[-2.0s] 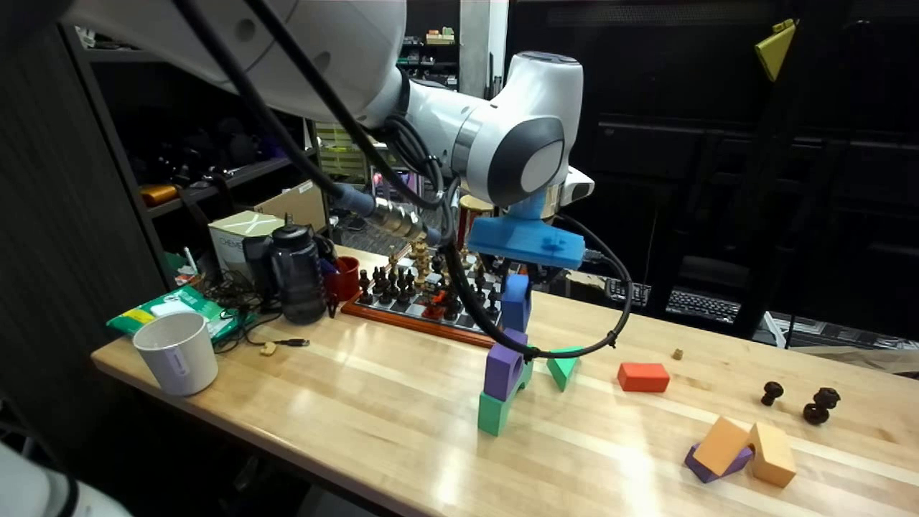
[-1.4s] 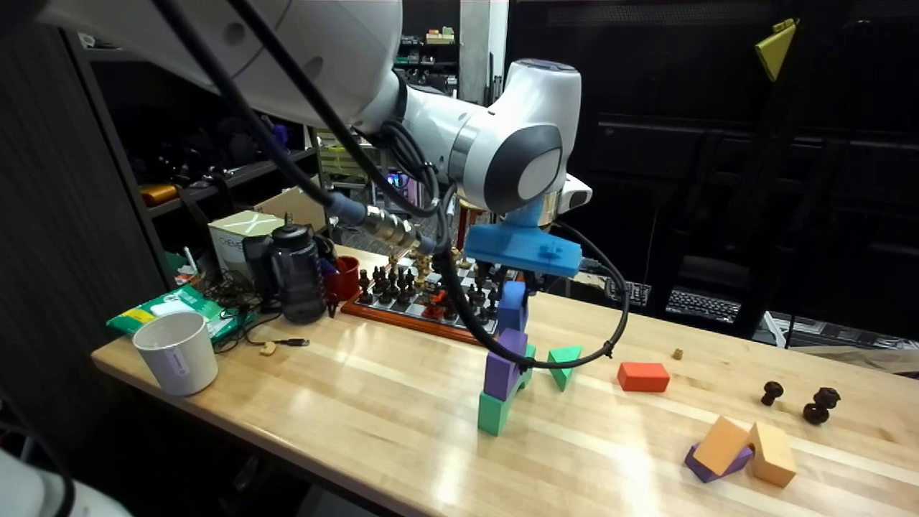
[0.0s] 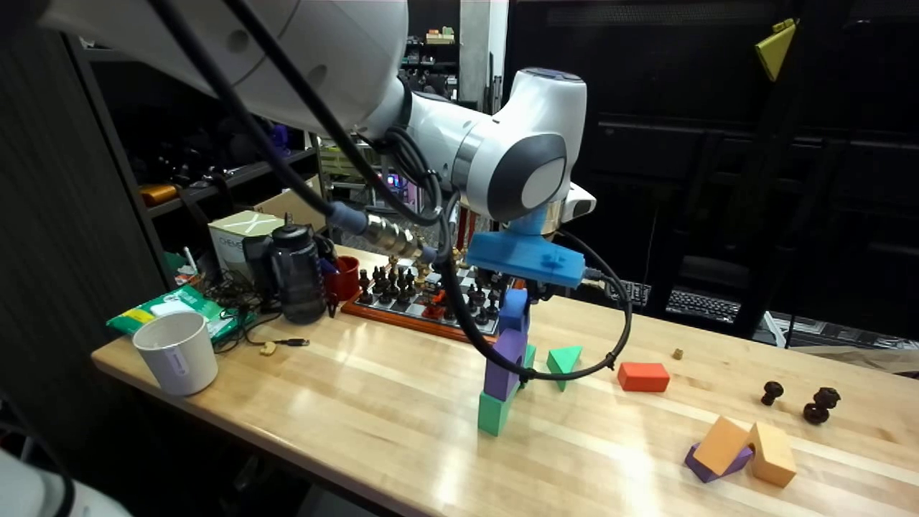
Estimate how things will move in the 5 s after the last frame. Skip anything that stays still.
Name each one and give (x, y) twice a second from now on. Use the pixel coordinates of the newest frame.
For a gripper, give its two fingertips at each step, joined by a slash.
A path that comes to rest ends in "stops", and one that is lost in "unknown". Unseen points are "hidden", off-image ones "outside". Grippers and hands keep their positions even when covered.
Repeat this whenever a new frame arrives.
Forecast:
gripper: (524, 312)/(503, 307) (525, 317)/(503, 312) (526, 320)/(505, 315) (526, 322)/(505, 316) (526, 322)/(505, 316) (526, 323)/(505, 318) (527, 325)/(505, 319) (528, 325)/(507, 319) (537, 326)/(501, 316) (548, 320)/(497, 306) (565, 303)/(513, 289)

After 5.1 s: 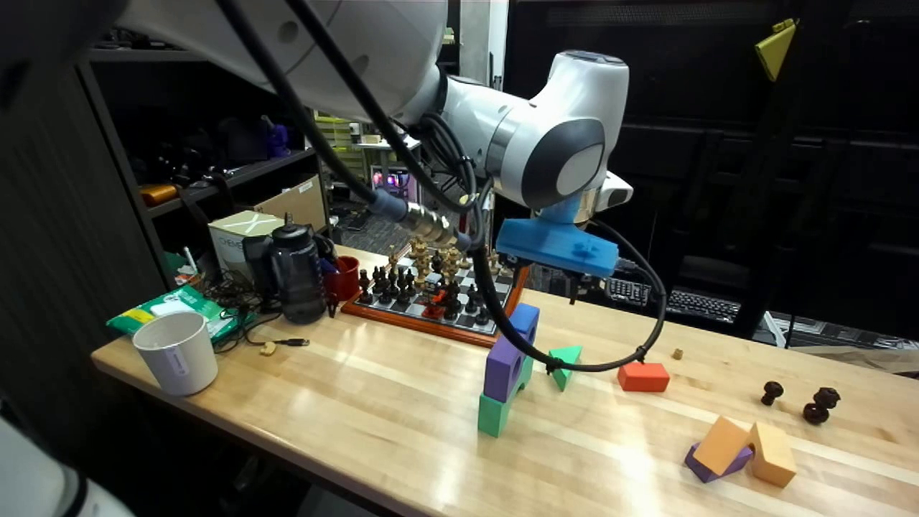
gripper: (569, 301)/(517, 287) (607, 302)/(552, 281) (644, 321)/(587, 298) (681, 335)/(618, 311) (749, 347)/(678, 324) (796, 367)/(720, 342) (798, 385)/(723, 355) (777, 413)/(706, 378) (769, 431)/(700, 392) (766, 441)/(698, 401) (758, 448)/(695, 408)

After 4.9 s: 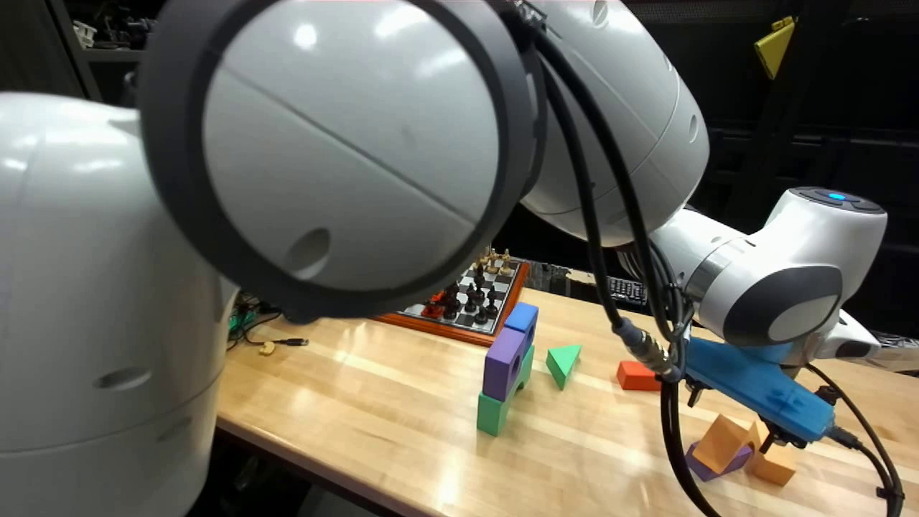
orange block: (721, 447) (719, 445) (720, 441) (729, 432) (740, 414) (719, 401) (653, 382) (599, 361) (577, 350) (559, 340) (544, 330)
gripper: (761, 447)/(694, 406) (737, 443)/(706, 423) (738, 444)/(708, 425) (749, 433)/(717, 416) (760, 412)/(724, 397) (749, 399)/(712, 387) (664, 378)/(633, 367) (609, 358)/(582, 348) (591, 345)/(563, 337) (578, 332)/(550, 324) (562, 322)/(534, 315)

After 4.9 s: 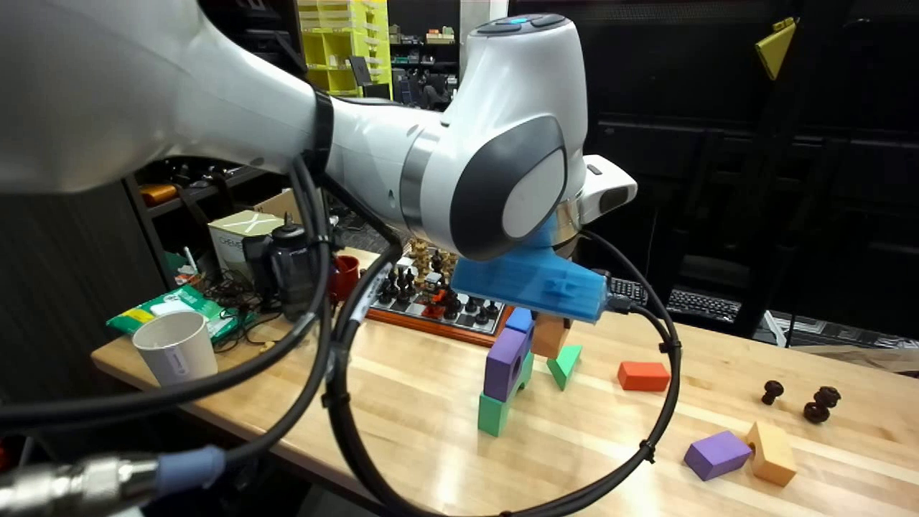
orange block: (549, 332) (530, 325) (503, 317) (499, 317) (505, 316) (511, 317) (516, 319) (518, 319) (518, 323) stops
gripper: (567, 324)/(539, 317) (546, 319)/(518, 313) (520, 310)/(493, 306) (514, 310)/(488, 306) (520, 310)/(494, 307) (528, 311)/(502, 307) (532, 314)/(507, 310) (534, 313)/(509, 309) (533, 317)/(508, 313) (541, 318)/(498, 311) (548, 315)/(492, 307)

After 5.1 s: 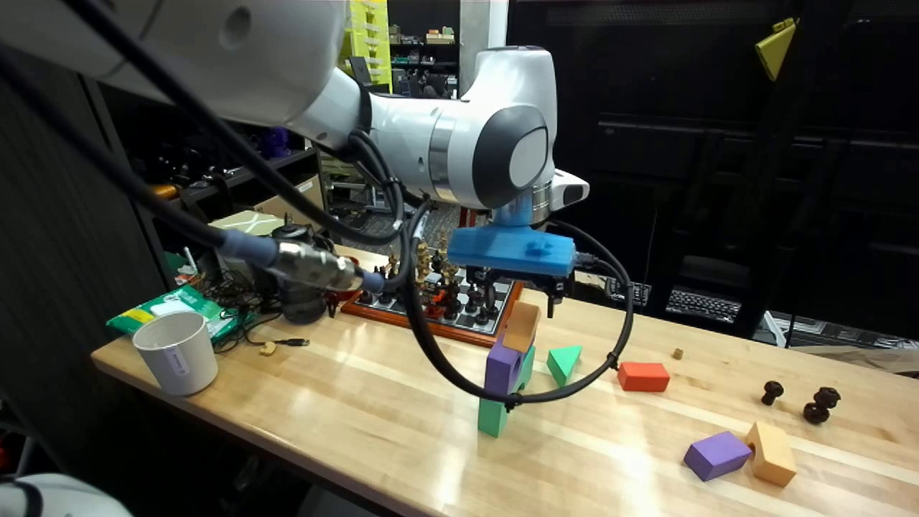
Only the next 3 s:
gripper: (548, 315)/(492, 306) (545, 309)/(488, 300) (532, 319)/(473, 310) (520, 324)/(461, 315) (526, 313)/(468, 304) (543, 286)/(485, 277) (541, 295)/(484, 285)

